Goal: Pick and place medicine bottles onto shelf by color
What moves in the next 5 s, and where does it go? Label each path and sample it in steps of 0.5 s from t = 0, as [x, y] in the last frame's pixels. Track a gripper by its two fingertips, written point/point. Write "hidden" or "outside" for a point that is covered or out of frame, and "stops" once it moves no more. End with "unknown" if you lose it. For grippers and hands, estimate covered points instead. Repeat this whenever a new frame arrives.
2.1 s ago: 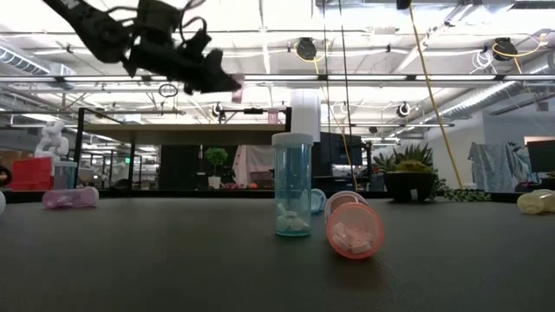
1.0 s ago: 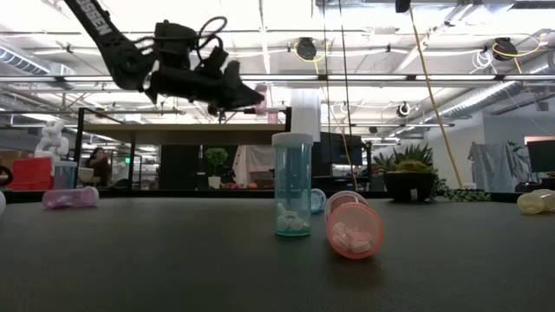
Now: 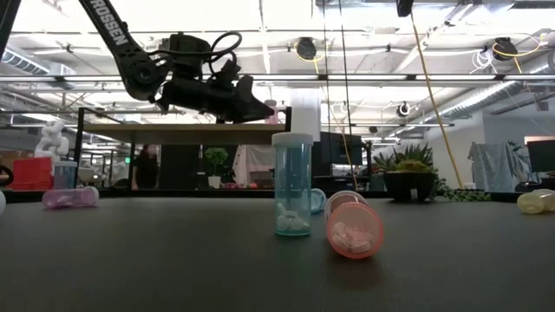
blue medicine bottle: [314, 201] [314, 201] [314, 201] [314, 201] [314, 201] [314, 201] [314, 201] [315, 201] [315, 201] [317, 175] [299, 122]
left gripper: [275, 112]/[267, 114] [274, 97]/[262, 105] [235, 83]/[226, 92] [195, 87]/[184, 100] [214, 109]/[194, 123] [272, 142]/[239, 151] [330, 174]/[284, 180] [338, 187]/[296, 191] [334, 196]/[299, 197] [334, 172]/[300, 175] [314, 119]/[287, 122]
right gripper: outside outside outside [338, 0]/[339, 1] [351, 6]/[354, 12] [372, 16]/[378, 30] [394, 27]/[402, 48] [405, 26]/[413, 50] [414, 23]/[420, 49] [419, 20]/[423, 46] [415, 12]/[417, 36]

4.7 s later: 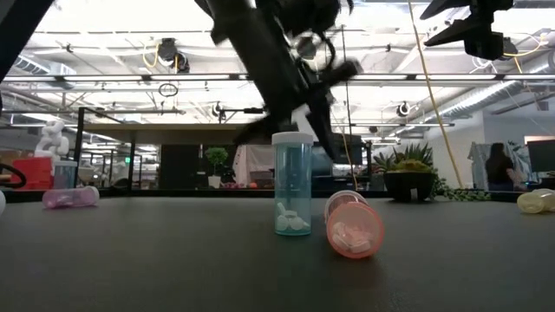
blue medicine bottle: [317, 162] [288, 95] [263, 49] [248, 84] [240, 104] [241, 111] [240, 108] [239, 97] [239, 94] [238, 93] [241, 90]
left gripper: [334, 159]/[301, 163] [301, 92]/[278, 95] [274, 46]/[259, 49] [258, 78]/[246, 80] [249, 95]/[240, 98] [250, 104]/[240, 106] [249, 101]/[240, 103] [249, 88]/[239, 90] [249, 86]/[239, 89] stops
right gripper: [420, 18]/[424, 45] [412, 8]/[413, 29] [403, 0]/[401, 15] [392, 4]/[394, 19] [387, 5]/[391, 22] [386, 3]/[389, 19] [362, 8]/[366, 24] [292, 32]/[298, 45] [243, 57]/[251, 69] [233, 70]/[240, 79] [236, 72]/[240, 80]

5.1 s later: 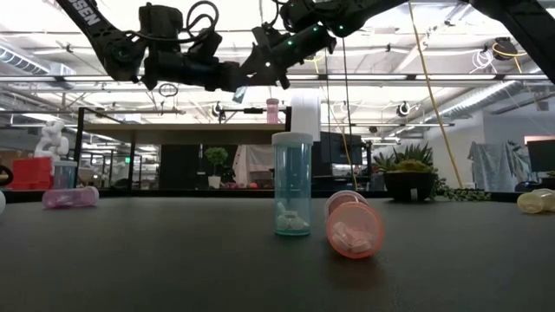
blue medicine bottle: [241, 89] [243, 89] [244, 89] [244, 91] [239, 106] [238, 116] [237, 119] stops
left gripper: [250, 81]/[240, 84] [248, 91]/[239, 93] [245, 101]/[237, 103] [241, 108]/[233, 109] [225, 103]/[219, 104] [216, 101]/[211, 101] [216, 101]/[211, 101] [216, 101]/[211, 101] [211, 95]/[201, 95] [204, 88]/[189, 89] [199, 69]/[183, 77]
right gripper: [237, 73]/[240, 81] [237, 73]/[241, 80] [238, 74]/[242, 80] [237, 78]/[242, 83] [231, 95]/[236, 98] [229, 107]/[235, 109] [228, 110]/[234, 114] [228, 110]/[236, 115] [232, 86]/[239, 92] [237, 56]/[242, 64] [256, 19]/[259, 29]

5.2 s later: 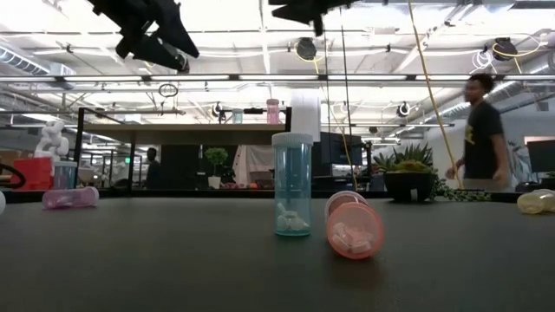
left gripper: [198, 56]/[183, 70] [205, 37]/[188, 70] [166, 30]/[162, 64] [66, 86]/[54, 85] outside outside [81, 55]/[68, 87] [148, 41]/[129, 79] [159, 52]/[139, 85] [161, 56]/[142, 87] [162, 58]/[143, 88]
right gripper: [268, 2]/[271, 14] outside outside outside [225, 62]/[259, 84] outside [447, 68]/[479, 68] [499, 148]/[536, 153] [527, 182]/[553, 182] [528, 189]/[553, 189] [519, 197]/[553, 196]

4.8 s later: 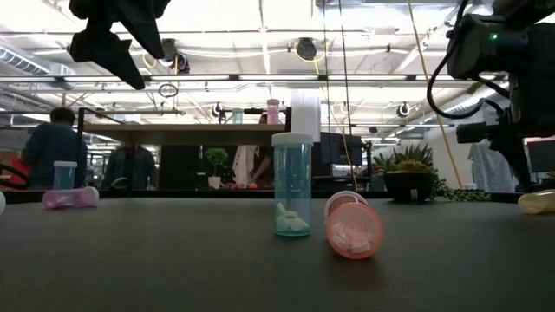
yellow medicine bottle: [539, 202] [529, 201] [506, 196] [443, 160] [370, 71] hidden hidden [283, 1] [284, 4] [284, 7] [285, 11]
left gripper: [162, 58]/[143, 88] [162, 58]/[143, 88] [166, 58]/[147, 88] [182, 47]/[168, 73] [212, 15]/[208, 34] outside outside outside outside outside [284, 0]/[277, 3]
right gripper: [529, 193]/[553, 192] [512, 201]/[549, 199] [487, 199]/[517, 196] [427, 156]/[451, 158] [361, 61]/[376, 73] outside outside outside [277, 0]/[283, 0] stops

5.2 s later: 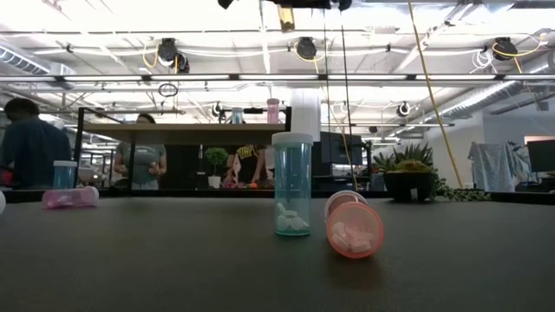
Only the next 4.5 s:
left gripper: [284, 0]/[277, 3] [289, 3]/[281, 10] [292, 6]/[284, 12] stops

